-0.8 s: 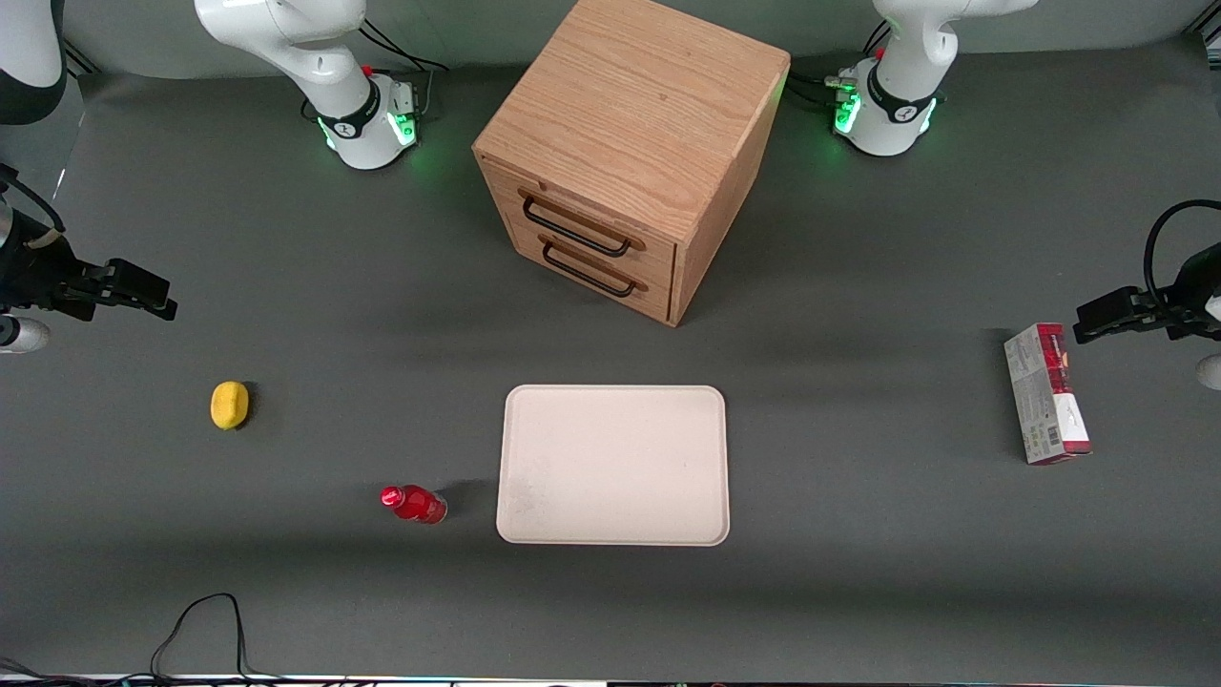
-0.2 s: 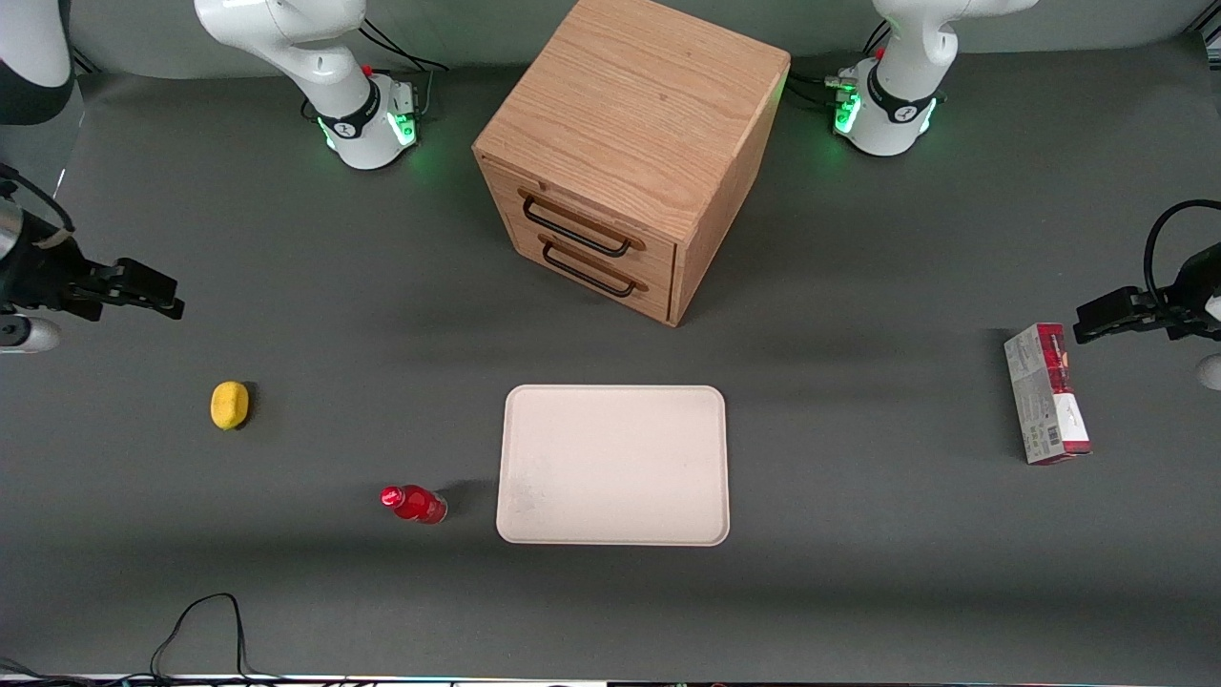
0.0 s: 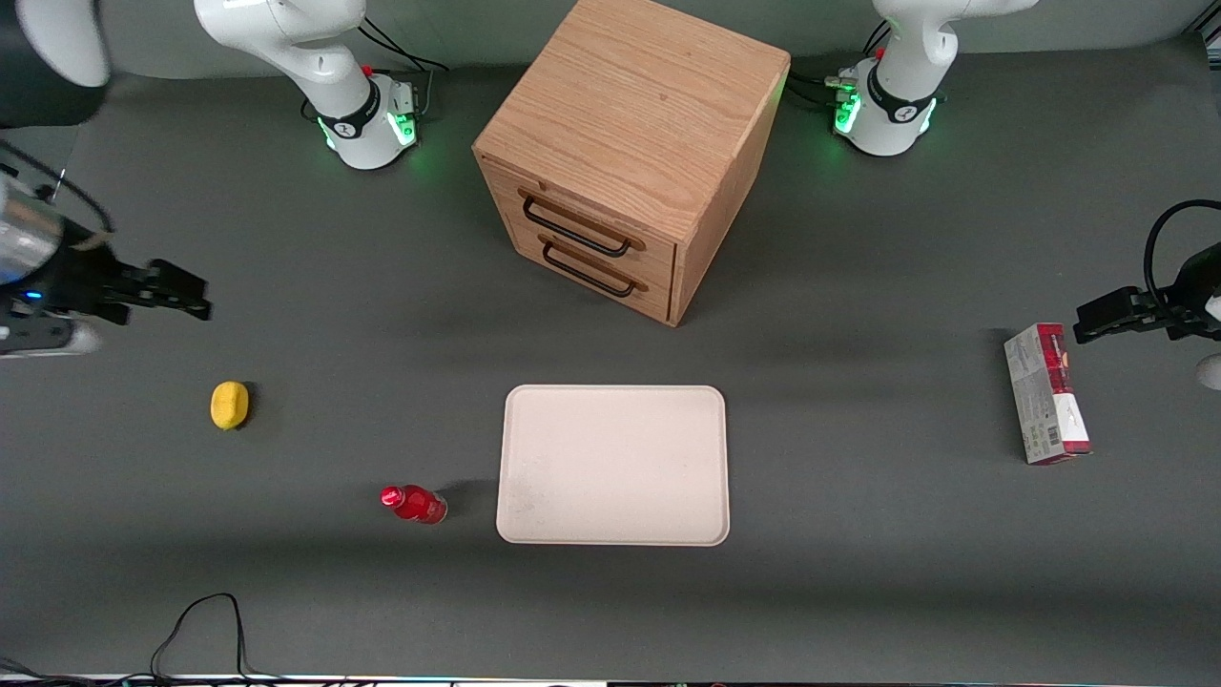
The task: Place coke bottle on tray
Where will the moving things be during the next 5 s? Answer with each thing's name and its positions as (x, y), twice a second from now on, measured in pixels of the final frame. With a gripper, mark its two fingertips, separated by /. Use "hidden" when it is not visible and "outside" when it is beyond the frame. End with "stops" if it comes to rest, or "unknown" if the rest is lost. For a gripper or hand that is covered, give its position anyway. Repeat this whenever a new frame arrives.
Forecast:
red coke bottle: (414, 504) (414, 504) (414, 504) (414, 504) (414, 504) (414, 504) (414, 504) (414, 504) (414, 504) (399, 513) (360, 458)
gripper: (132, 318)/(207, 314) (270, 398)/(347, 387) (285, 453)/(359, 443) (314, 482)/(383, 473) (361, 499)/(422, 492) (369, 491)/(427, 484) (372, 504)/(424, 498) (385, 499)/(420, 495) (392, 499)/(413, 496) (374, 504)/(396, 501) (305, 428)/(331, 425)

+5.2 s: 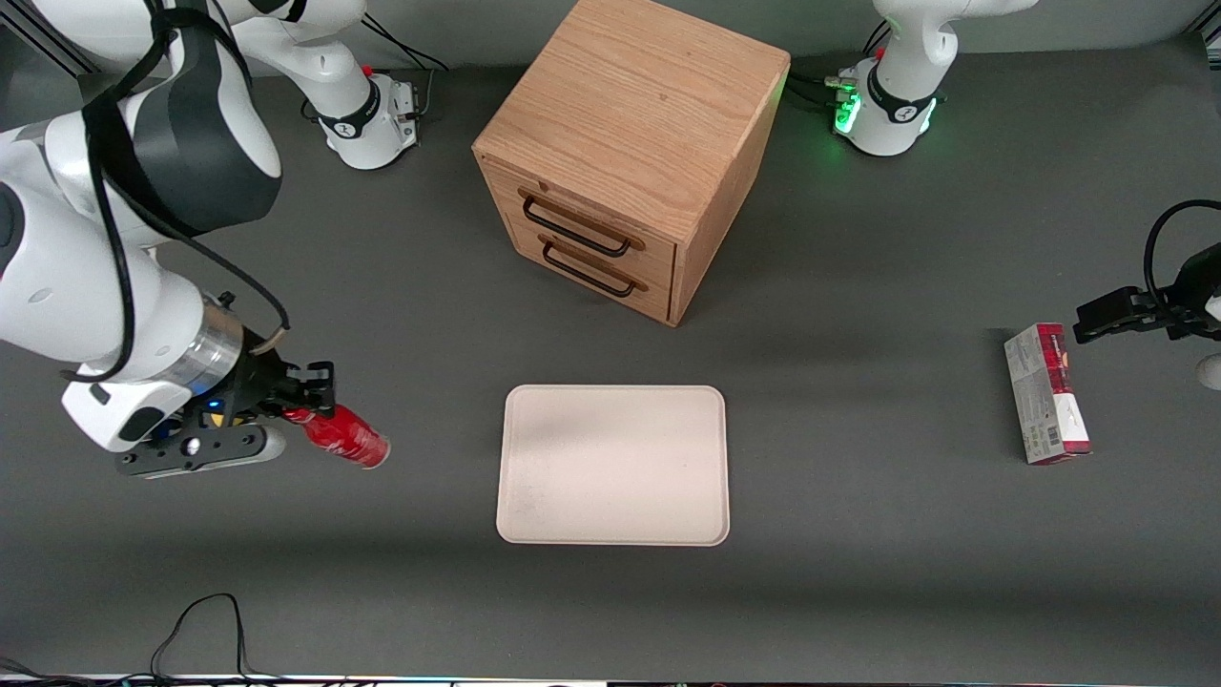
red coke bottle: (343, 435) (446, 413) (500, 433) (519, 461) (523, 472) stops
gripper: (304, 415)/(331, 411) (429, 377)/(456, 369) (473, 422)/(498, 414) (507, 457)/(528, 450) (505, 464)/(526, 457) (503, 469)/(526, 462) (466, 464)/(528, 447) (372, 371)/(447, 358) (199, 338)/(274, 335) (129, 324)/(201, 322) (119, 323)/(191, 322)

